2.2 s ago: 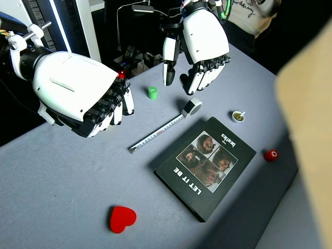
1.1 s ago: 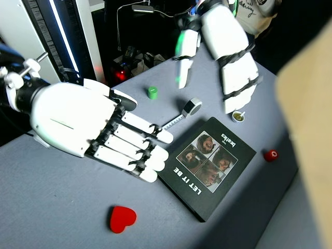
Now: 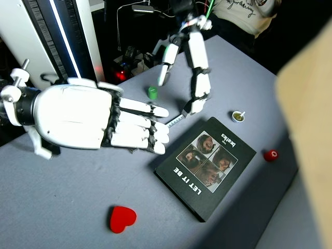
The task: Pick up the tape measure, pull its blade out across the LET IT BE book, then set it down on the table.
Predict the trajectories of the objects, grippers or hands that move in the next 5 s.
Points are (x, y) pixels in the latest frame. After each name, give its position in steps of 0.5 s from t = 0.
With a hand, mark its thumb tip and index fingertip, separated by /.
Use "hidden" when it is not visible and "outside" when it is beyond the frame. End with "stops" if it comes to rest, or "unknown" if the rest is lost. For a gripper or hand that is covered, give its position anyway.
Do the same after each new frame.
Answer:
silver tape measure: (192, 107) (192, 107) (192, 107) (192, 107) (192, 107) (192, 107) (192, 107) (191, 106) (188, 104) (183, 101) (195, 105)
left robot hand: (122, 92)/(169, 114) (124, 99)/(168, 115) (128, 96)/(171, 114) (128, 93)/(172, 112) (129, 93)/(172, 111) (129, 93)/(172, 110) (129, 93)/(172, 110) (129, 92)/(172, 109) (129, 91)/(172, 108) (128, 90)/(171, 107) (135, 99)/(177, 119)
right robot hand: (160, 85)/(188, 112) (168, 93)/(199, 116) (175, 97)/(203, 119) (178, 98)/(204, 119) (180, 99)/(204, 119) (181, 99)/(204, 118) (182, 99)/(203, 118) (183, 99)/(201, 116) (184, 101)/(195, 114) (181, 98)/(188, 109) (192, 100)/(200, 114)

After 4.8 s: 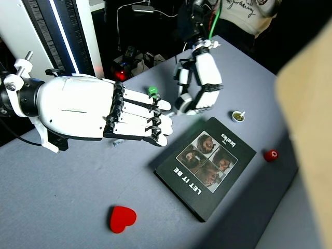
silver tape measure: (183, 103) (213, 108) (220, 112) (232, 113) (247, 112) stops
left robot hand: (128, 90)/(171, 106) (147, 112)/(187, 138) (179, 131)/(205, 154) (197, 141)/(214, 157) (203, 153)/(219, 164) (208, 160)/(228, 167) (212, 165)/(235, 172) (211, 167)/(233, 175) (210, 168)/(233, 178) (209, 169)/(229, 180) (209, 169)/(230, 180)
right robot hand: (181, 99)/(188, 112) (209, 102)/(218, 118) (216, 105)/(226, 121) (227, 107)/(239, 122) (240, 107)/(255, 121) stops

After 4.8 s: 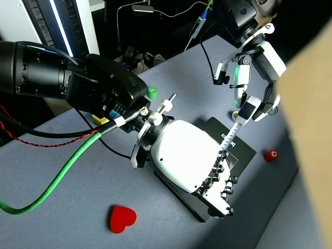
left robot hand: (209, 169)/(230, 180) (209, 169)/(229, 180) (209, 169)/(226, 179) (209, 170)/(217, 178) (209, 171)/(218, 179) (209, 172)/(219, 180) (209, 172)/(221, 181) (210, 171)/(229, 181) (210, 170)/(234, 180) stops

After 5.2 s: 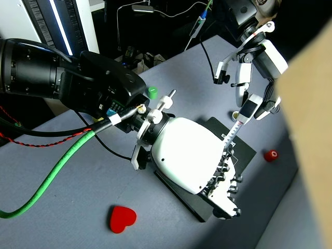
left robot hand: (211, 169)/(235, 179) (211, 169)/(234, 179) (211, 169)/(232, 179) (211, 170)/(225, 178) (209, 172)/(219, 178) (199, 174)/(209, 181) (191, 182)/(201, 190) (181, 194)/(192, 202) (173, 205)/(184, 214) (165, 214)/(176, 223) (159, 220)/(170, 229)

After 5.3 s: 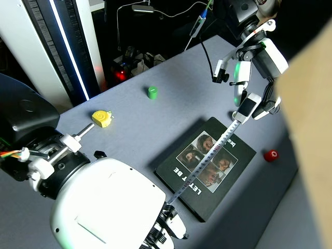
silver tape measure: (248, 107) (248, 106) (249, 106) (249, 105) (249, 105) (249, 105) (252, 107) (256, 109) (260, 112) stops
left robot hand: (156, 223)/(167, 232) (151, 232)/(163, 242) (147, 240)/(159, 248) (145, 244)/(159, 248) (148, 234)/(176, 248) (152, 224)/(193, 248) (159, 185)/(207, 216) (170, 126)/(218, 160) (173, 102)/(223, 136) (173, 102)/(223, 136) (173, 101)/(224, 133)
right robot hand: (238, 106)/(255, 117) (238, 105)/(256, 117) (238, 104)/(256, 116) (239, 104)/(256, 116) (239, 104)/(256, 115) (239, 103)/(256, 115) (242, 104)/(259, 116) (248, 106)/(263, 117) (253, 108)/(267, 119) (254, 108)/(267, 118) (256, 108)/(268, 118)

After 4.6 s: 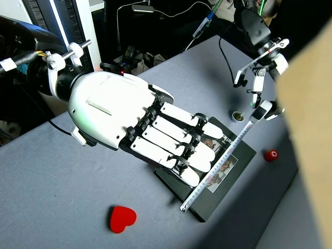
silver tape measure: (261, 112) (262, 112) (260, 112) (259, 112) (259, 112) (261, 103) (246, 89) (229, 87) (218, 91) (208, 95) (208, 102)
left robot hand: (173, 102)/(223, 135) (173, 101)/(223, 133) (172, 102)/(222, 132) (171, 102)/(222, 132) (171, 102)/(222, 131) (171, 102)/(222, 131) (171, 102)/(221, 131) (171, 101)/(221, 130) (171, 101)/(220, 128) stops
right robot hand: (254, 108)/(267, 118) (256, 108)/(268, 118) (253, 108)/(266, 119) (252, 108)/(265, 119) (251, 108)/(265, 120) (253, 99)/(268, 111) (239, 85)/(254, 97) (222, 83)/(236, 94) (212, 87)/(225, 98) (201, 91)/(214, 101) (202, 98)/(214, 108)

